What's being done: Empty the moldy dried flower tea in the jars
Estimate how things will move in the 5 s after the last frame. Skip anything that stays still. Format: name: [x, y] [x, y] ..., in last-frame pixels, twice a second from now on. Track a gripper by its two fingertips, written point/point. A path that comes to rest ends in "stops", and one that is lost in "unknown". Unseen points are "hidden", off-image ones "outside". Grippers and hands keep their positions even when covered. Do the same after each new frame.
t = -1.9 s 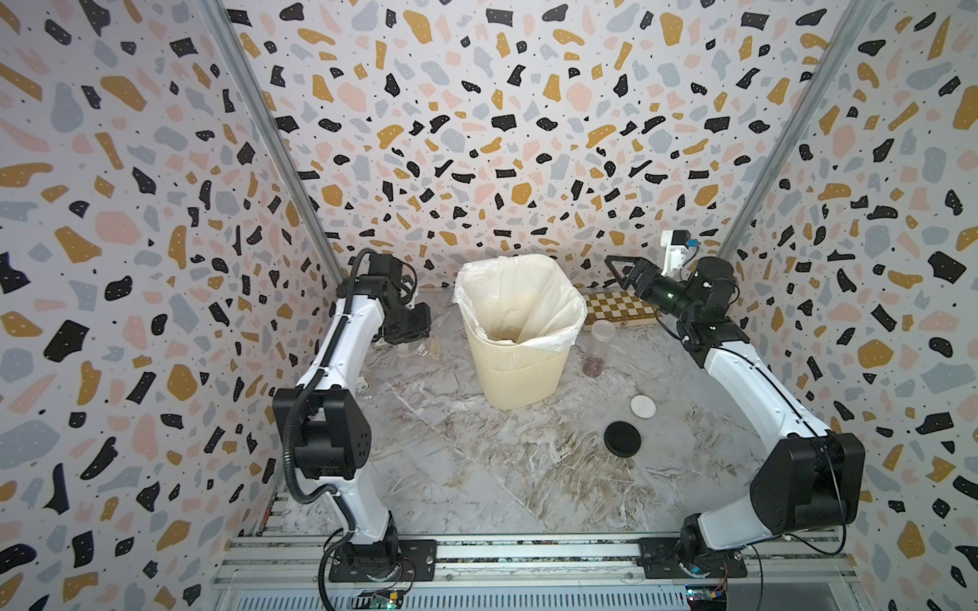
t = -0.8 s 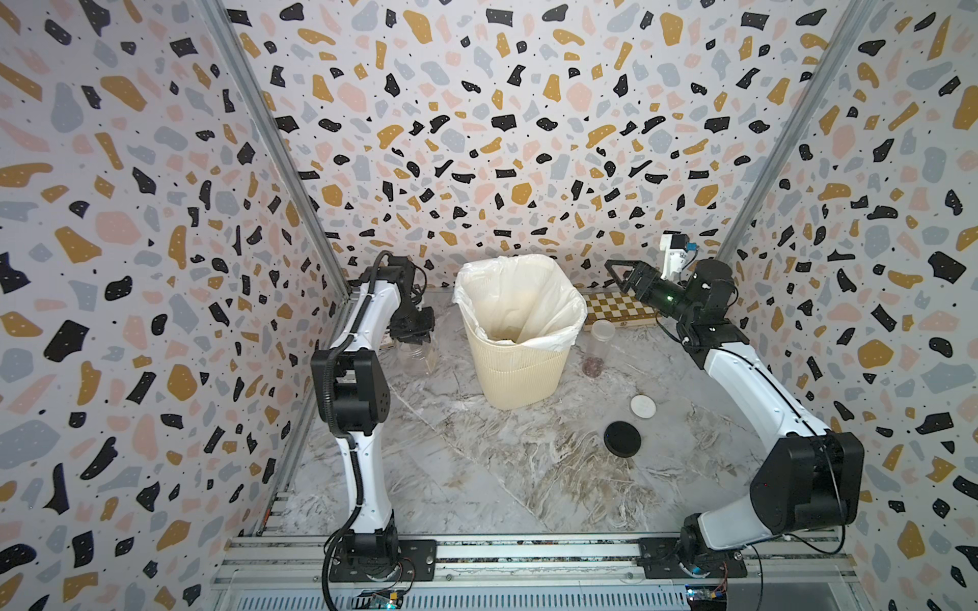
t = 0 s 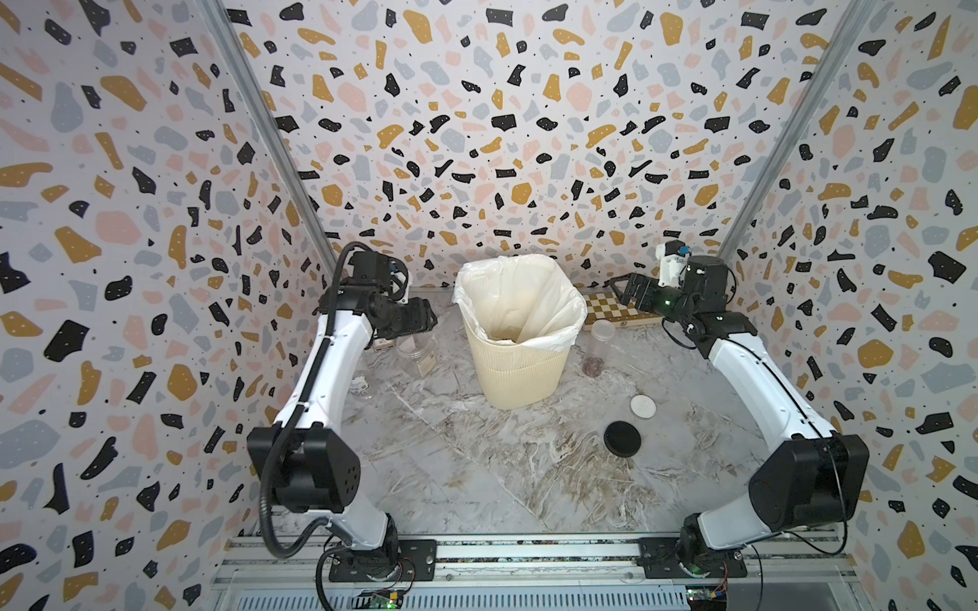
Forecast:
clear jar with flower tea: [597, 350] [597, 350] [597, 350] [601, 346] [620, 326] [621, 339] [584, 387] [545, 399] [529, 392] [522, 396] [521, 390]
translucent jar lid: [602, 330] [602, 330] [602, 330] [607, 327] [632, 310] [637, 321] [604, 361] [571, 370] [556, 361] [548, 358] [546, 353]
left gripper: [434, 325]/[431, 309] [442, 352]/[436, 335] [445, 353]/[439, 338] [447, 353]/[442, 338] [459, 356]/[459, 340] [486, 367]/[481, 348] [524, 392]/[506, 365] [536, 410]/[522, 377] [538, 416]/[529, 384] [538, 412]/[529, 387] [537, 406]/[530, 388]
right gripper: [608, 283]/[620, 302] [588, 315]/[595, 332] [584, 321]/[588, 340] [595, 319]/[598, 336] [619, 302]/[625, 319] [625, 314]/[632, 329] [592, 357]/[600, 369] [558, 368]/[566, 378] [544, 360]/[551, 369] [536, 357]/[543, 366] [534, 352]/[542, 361]

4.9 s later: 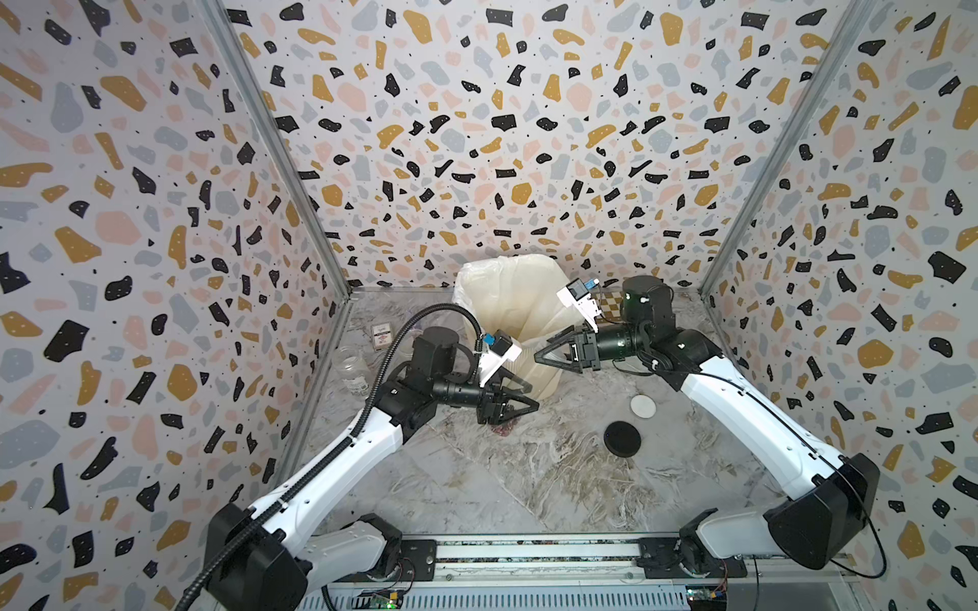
clear jar with flower tea: [521, 391] [521, 388] [516, 383] [515, 383] [516, 400] [516, 406] [513, 396] [508, 389] [506, 391] [508, 401] [509, 408]
translucent jar lid: [546, 354] [547, 347] [543, 345] [539, 348] [547, 365] [542, 374] [540, 365] [538, 359] [535, 362] [538, 373] [540, 380]
left gripper: [538, 406]/[532, 388] [535, 405]/[524, 388] [528, 399]/[516, 383] [526, 399]/[513, 383] [529, 417]/[521, 397] [529, 425]/[526, 405] [524, 414]/[515, 394] [517, 407]/[505, 387] [515, 408]/[503, 390] [519, 417]/[508, 397] [521, 422]/[511, 402]
right gripper: [533, 354]/[541, 364] [538, 344]/[544, 353] [533, 343]/[539, 353] [527, 347]/[535, 356] [542, 353]/[544, 374] [544, 350]/[553, 386] [539, 347]/[546, 371] [527, 358]/[534, 366] [523, 360]/[529, 368] [538, 358]/[538, 377] [545, 359]/[551, 384]

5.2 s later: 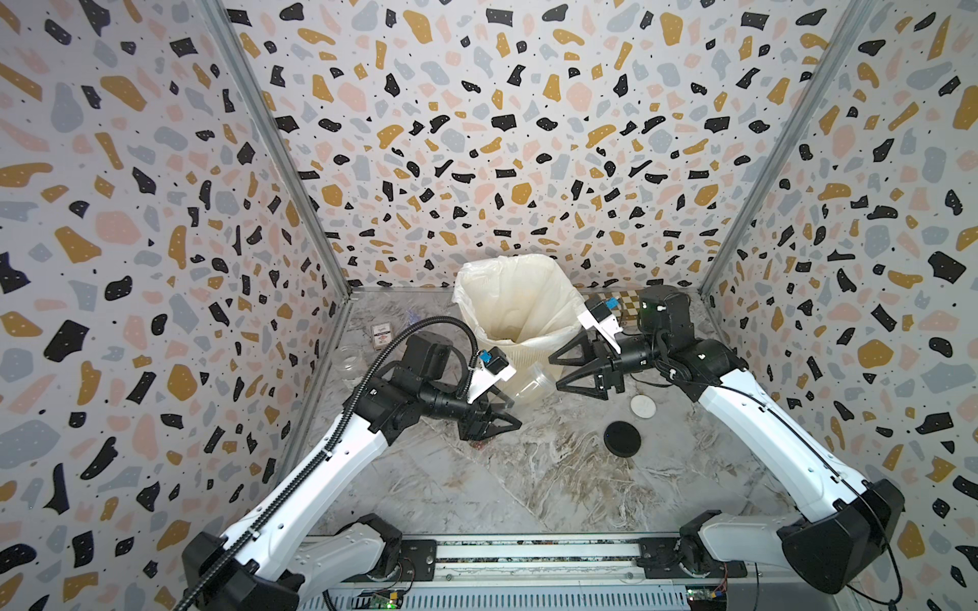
translucent jar lid: [541, 383] [536, 369] [536, 362] [541, 378] [541, 394] [539, 380] [538, 376] [538, 370] [538, 372] [540, 380] [543, 392]
right gripper: [549, 359]/[556, 386] [540, 357]/[542, 371] [526, 360]/[532, 368] [534, 367]/[537, 389] [540, 372]/[551, 404] [548, 347]/[551, 379] [535, 361]/[539, 380] [527, 369]/[532, 377] [529, 371]/[531, 378] [537, 373]/[534, 389] [539, 376]/[545, 409]

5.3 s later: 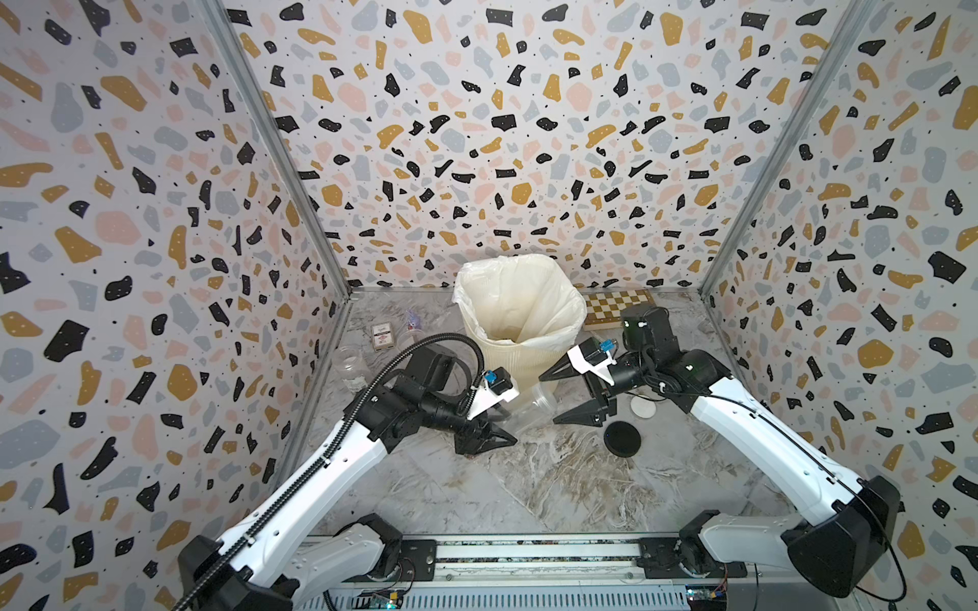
clear jar with flower tea: [507, 422] [504, 409] [501, 406] [502, 407] [503, 408] [507, 415] [506, 414] [505, 415] [501, 409] stops
translucent jar lid: [544, 400] [538, 383] [535, 379] [535, 380] [536, 382] [544, 391] [561, 385] [576, 361] [622, 361] [618, 377] [612, 382]
left gripper: [516, 441]/[507, 417] [512, 428]/[501, 406] [509, 423]/[497, 403] [509, 424]/[497, 404] [510, 425]/[498, 405] [516, 437]/[507, 412] [516, 439]/[507, 415] [513, 439]/[505, 415] [511, 430]/[501, 408] stops
right gripper: [538, 379]/[553, 422] [547, 357]/[550, 385] [523, 379]/[527, 386] [524, 379]/[528, 387] [528, 380]/[529, 389] [536, 379]/[539, 403] [552, 370]/[559, 401] [571, 349]/[571, 376] [615, 353]/[619, 371] [613, 369]/[615, 386] [601, 371]/[604, 392]

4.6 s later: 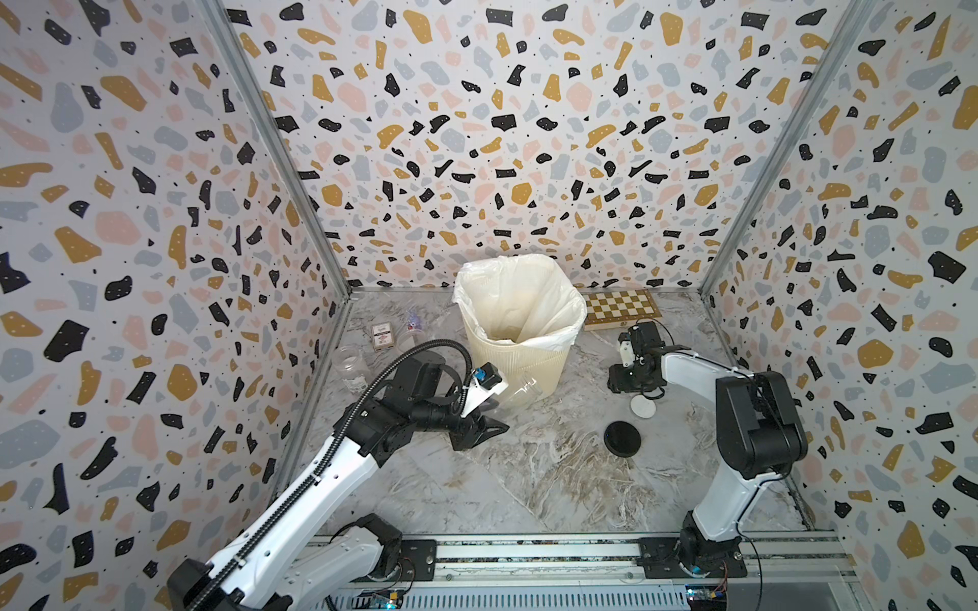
clear jar with flower tea: [498, 406] [498, 403] [503, 396] [526, 374] [562, 351] [562, 345] [569, 317] [552, 316] [559, 324] stops
left gripper: [509, 428]/[498, 406] [510, 425]/[500, 403] [515, 419]/[503, 396] [542, 385]/[529, 365] [579, 365]/[565, 353] [581, 359]/[565, 345] [561, 342]/[541, 324] [532, 292]/[524, 284] [544, 305]/[536, 296] [546, 313]/[538, 304] [544, 314]/[536, 304]
right gripper: [610, 373]/[611, 390] [599, 371]/[602, 393] [616, 347]/[634, 368] [608, 345]/[601, 360] [559, 341]/[569, 354] [553, 328]/[559, 342] [567, 306]/[569, 313] [553, 322]/[572, 313] [559, 335]/[578, 322] [556, 342]/[578, 324] [556, 345]/[577, 323]

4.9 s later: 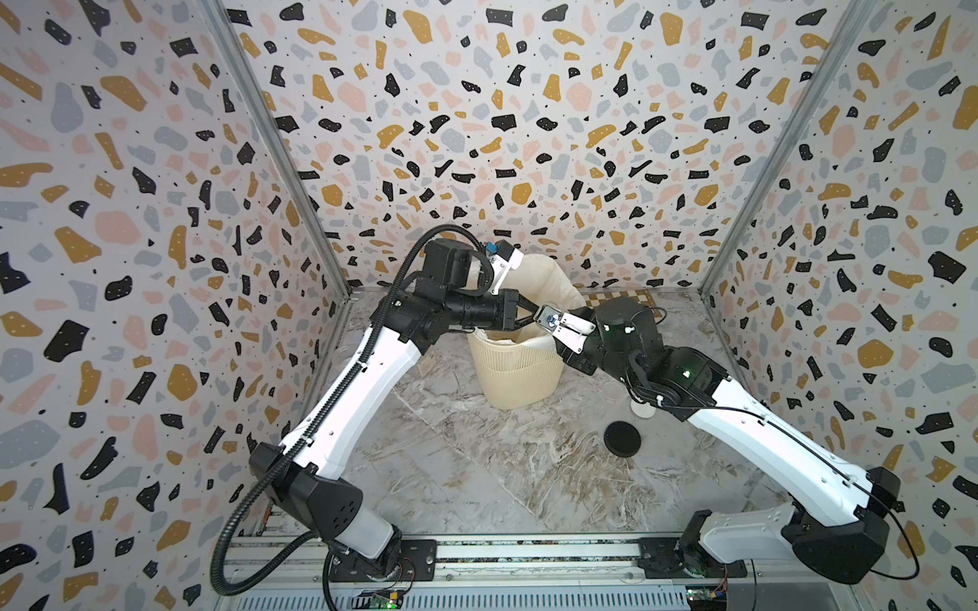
clear jar with flower tea: [558, 327] [555, 328] [552, 328] [558, 300] [563, 261] [569, 242] [570, 243] [570, 245] [569, 247] [569, 249] [553, 268]
left gripper: [544, 313]/[536, 304] [541, 316]/[534, 307] [540, 316]/[532, 307] [533, 293]/[524, 285] [527, 260]/[517, 251] [531, 246]/[522, 239] [535, 252]/[527, 243] [531, 257]/[522, 248] [519, 262]/[504, 252] [507, 266]/[486, 256] [485, 274]/[469, 264]
right gripper: [556, 344]/[578, 324] [554, 349]/[574, 320] [547, 347]/[572, 307] [585, 308]/[602, 316] [621, 267]/[638, 299] [611, 249]/[612, 276] [599, 233]/[594, 264] [595, 226]/[590, 257] [588, 224]/[591, 255] [581, 223]/[591, 253] [545, 243]/[562, 269]

